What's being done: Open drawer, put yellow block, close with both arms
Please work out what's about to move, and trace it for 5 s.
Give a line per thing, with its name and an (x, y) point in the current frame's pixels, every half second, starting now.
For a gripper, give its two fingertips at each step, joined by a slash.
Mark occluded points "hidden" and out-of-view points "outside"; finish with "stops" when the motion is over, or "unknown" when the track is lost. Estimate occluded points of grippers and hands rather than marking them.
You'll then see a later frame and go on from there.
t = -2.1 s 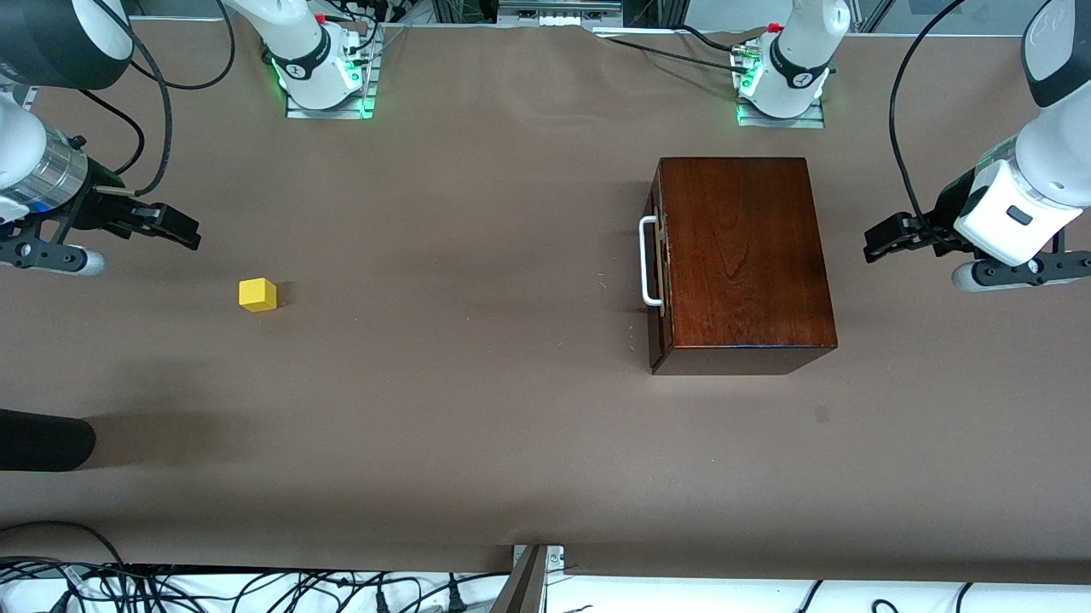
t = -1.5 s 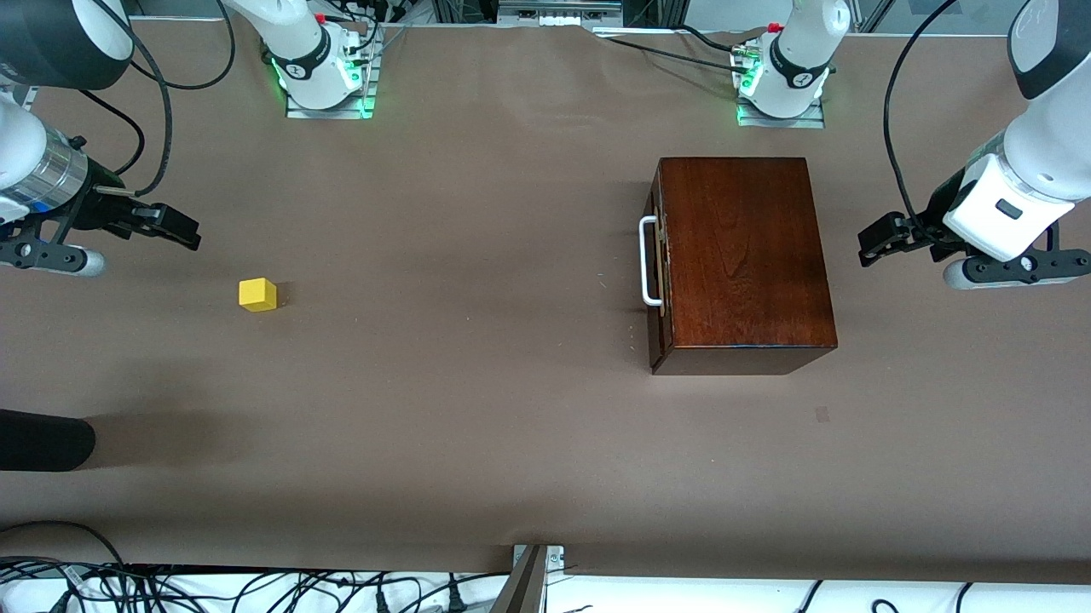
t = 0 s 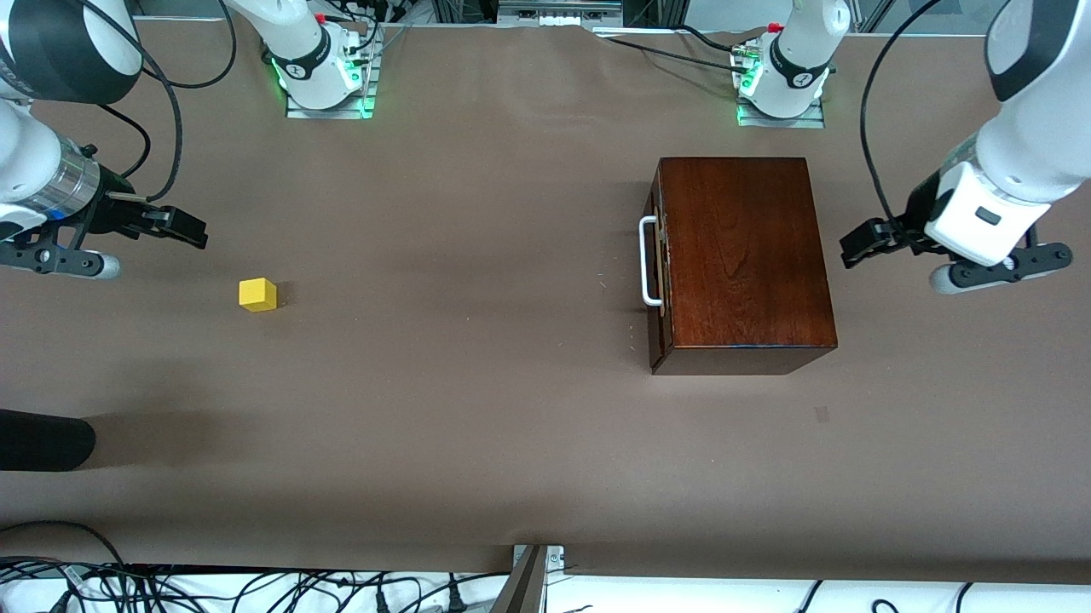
wooden drawer with white handle: (735, 262) (735, 262) (735, 262) (735, 262) (735, 262) (735, 262) (735, 262) (730, 262) (712, 262) (687, 262) (668, 262)
robot's left gripper: (847, 260)/(910, 248) (798, 245)/(862, 237) (657, 230)/(715, 225) (588, 226)/(639, 221) (585, 237)/(631, 232) (598, 249)/(644, 243) (600, 263)/(646, 257) (596, 268)/(641, 260) (575, 268)/(620, 259) (553, 268)/(598, 260) (531, 264)/(576, 256)
robot's right gripper: (140, 233)/(201, 242) (140, 233)/(201, 242) (141, 233)/(202, 242) (141, 233)/(202, 242) (141, 233)/(202, 242) (142, 233)/(202, 242) (142, 233)/(202, 242) (141, 233)/(202, 242) (141, 233)/(202, 242) (154, 252)/(212, 258) (168, 272)/(222, 272)

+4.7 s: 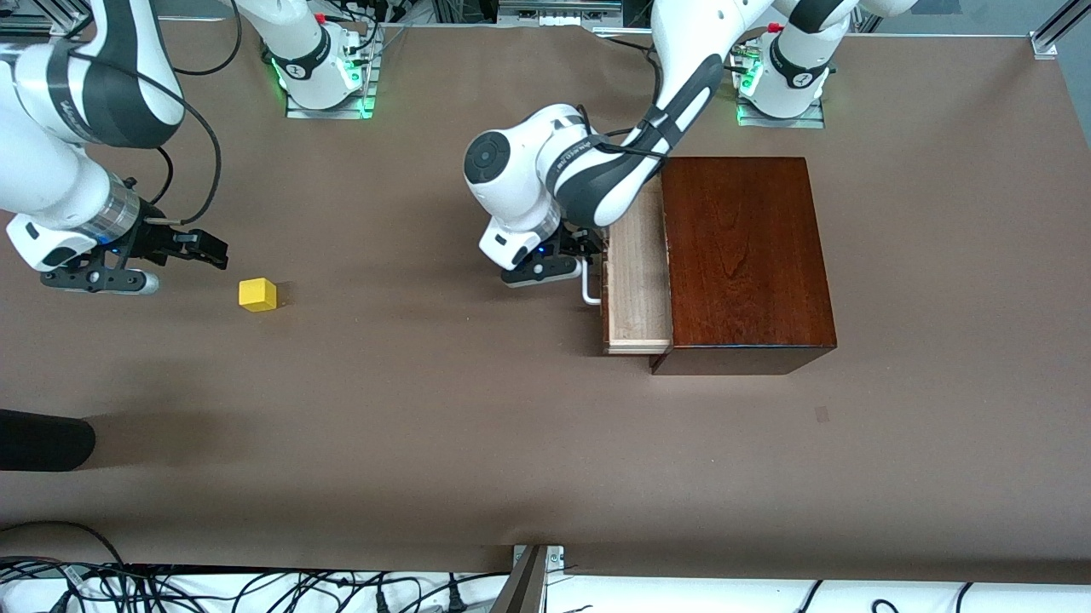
wooden drawer with white handle: (678, 262) (662, 262) (648, 262) stops
robot's left gripper: (542, 267)/(587, 259) (526, 261)/(571, 253) (509, 257)/(554, 250) (502, 237)/(551, 228) (569, 250)/(627, 239) (692, 262)/(757, 256) (805, 248)/(872, 245) (836, 222)/(903, 221) (853, 223)/(918, 223) (859, 232)/(925, 231) (861, 250)/(925, 249)
robot's right gripper: (166, 260)/(221, 264) (176, 276)/(228, 275) (192, 283)/(243, 274) (203, 290)/(248, 276) (212, 297)/(255, 283) (219, 302)/(261, 289) (225, 304)/(267, 292) (232, 303)/(273, 292) (246, 301)/(270, 295) (244, 309)/(267, 301) (223, 324)/(249, 312)

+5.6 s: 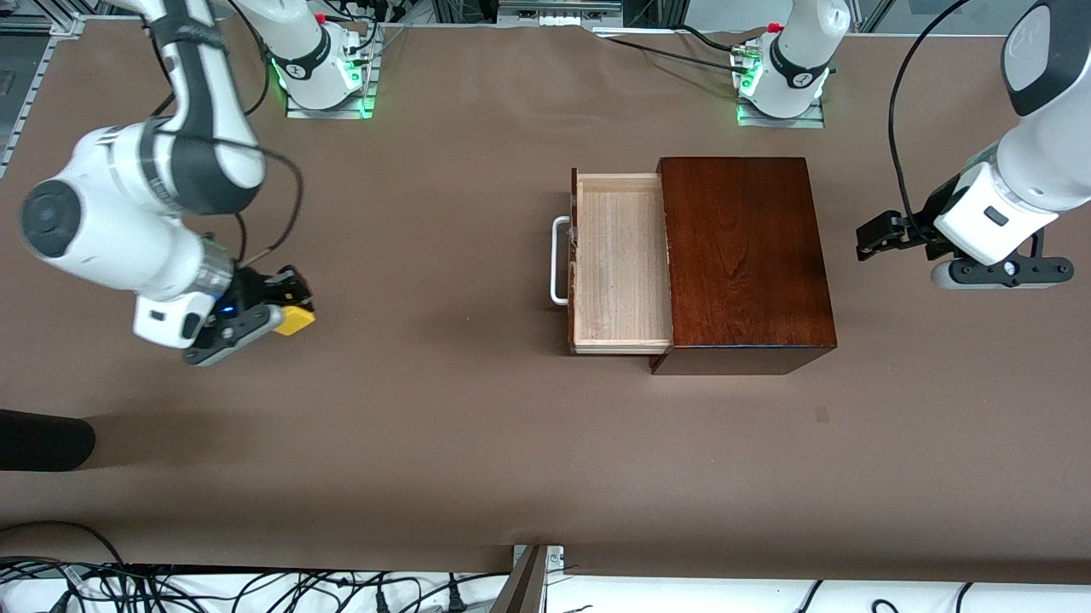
yellow block: (292, 315) (361, 292) (430, 270) (494, 251) (544, 245) (587, 244) (596, 252) (602, 257) stops
robot's right gripper: (281, 323)/(309, 307) (343, 308)/(373, 292) (414, 281)/(442, 260) (480, 259)/(504, 235) (540, 250)/(560, 224) (578, 256)/(590, 229) (594, 267)/(600, 240) (601, 269)/(605, 243) (603, 276)/(605, 252) (606, 278)/(606, 254) (609, 282)/(609, 246)

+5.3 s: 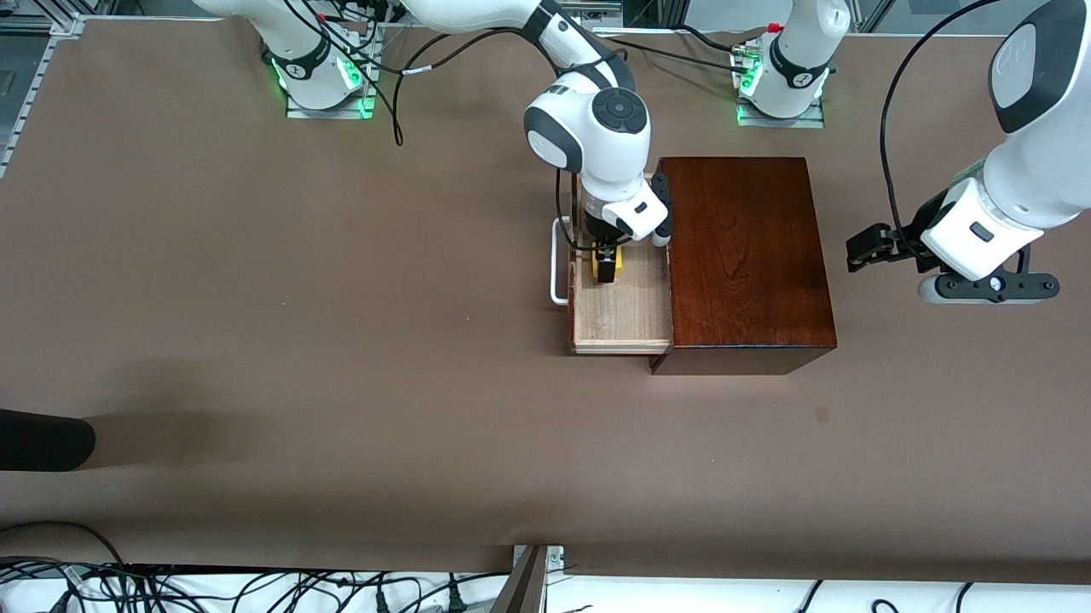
robot's left gripper: (852, 264)/(916, 265) (850, 264)/(915, 265) (837, 261)/(902, 264) (812, 255)/(877, 261) (774, 242)/(839, 253) (751, 248)/(813, 260) (663, 224)/(722, 221) (576, 222)/(625, 201) (516, 230)/(557, 200) (517, 235)/(530, 224) (528, 249)/(528, 248)
robot's right gripper: (604, 280)/(603, 239) (607, 252)/(606, 208) (543, 281)/(555, 232) (409, 317)/(441, 264) (255, 321)/(307, 272) (164, 293)/(226, 256) (138, 261)/(202, 242) (99, 223)/(166, 221) (85, 218)/(151, 221) (88, 219)/(153, 224) (92, 222)/(157, 228)

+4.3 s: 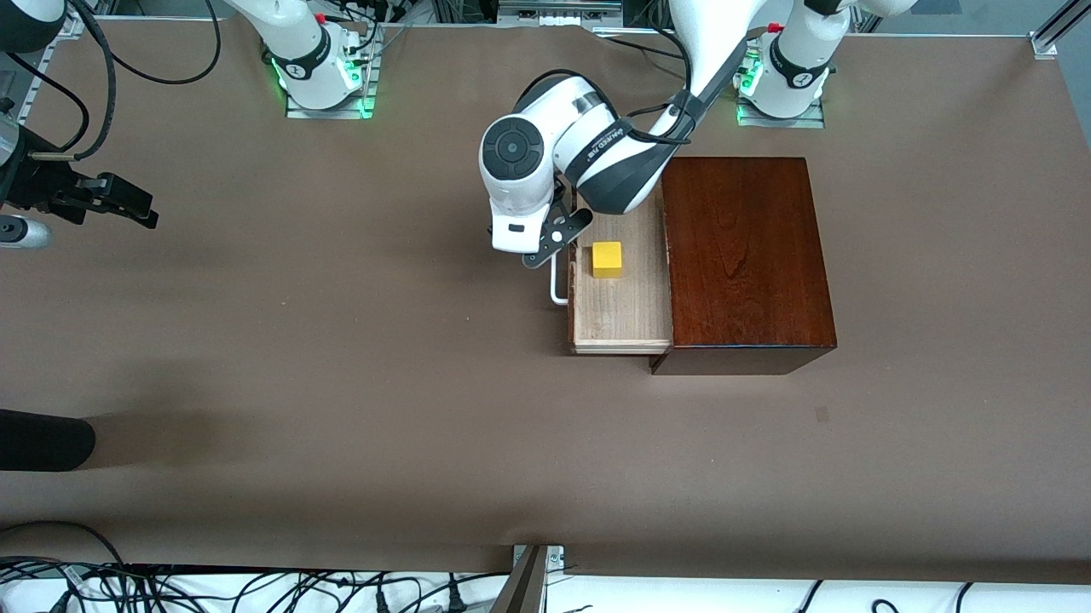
yellow block: (607, 259) (607, 259) (607, 259) (607, 259) (610, 261) (630, 262) (655, 262) hidden hidden hidden hidden
wooden drawer with white handle: (648, 262) (648, 262) (648, 262) (648, 262) (651, 262) (675, 264) (700, 264) (714, 263) (728, 263) stops
robot's left gripper: (516, 232)/(540, 213) (524, 239)/(524, 239) (532, 254)/(533, 254) (539, 259)/(540, 259) (546, 263)/(547, 263) (565, 266)/(565, 266) (595, 274)/(595, 274) (617, 287)/(617, 286) (631, 294)/(631, 294) (637, 298)/(637, 298) (618, 287)/(639, 276)

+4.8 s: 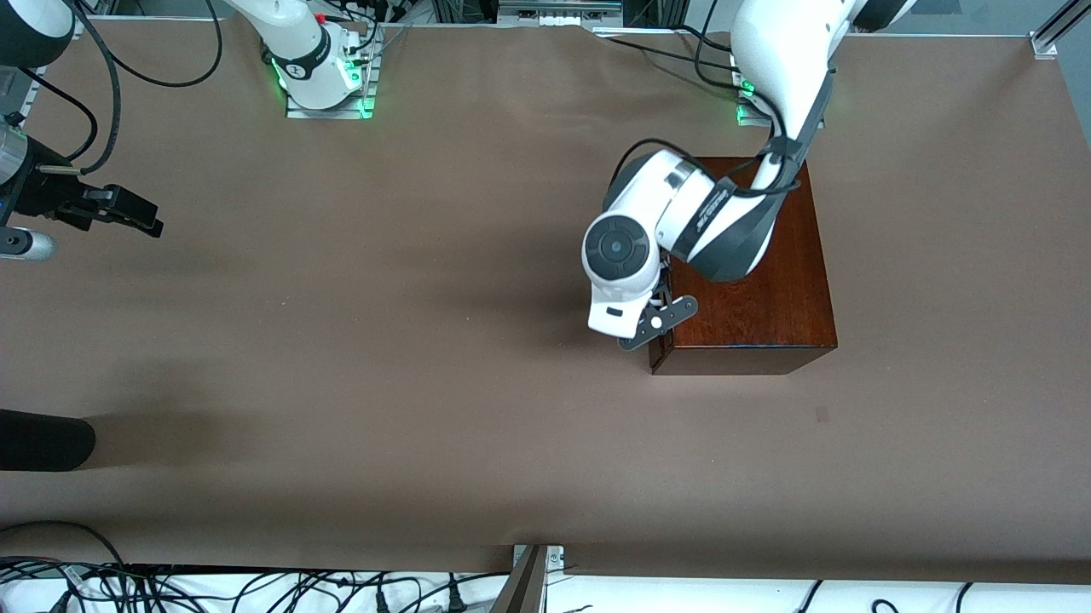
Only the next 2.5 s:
robot's left gripper: (630, 292)/(636, 289) (613, 287)/(652, 269) (690, 279)/(751, 265) (832, 273)/(902, 267) (877, 229)/(946, 223) (882, 233)/(949, 227)

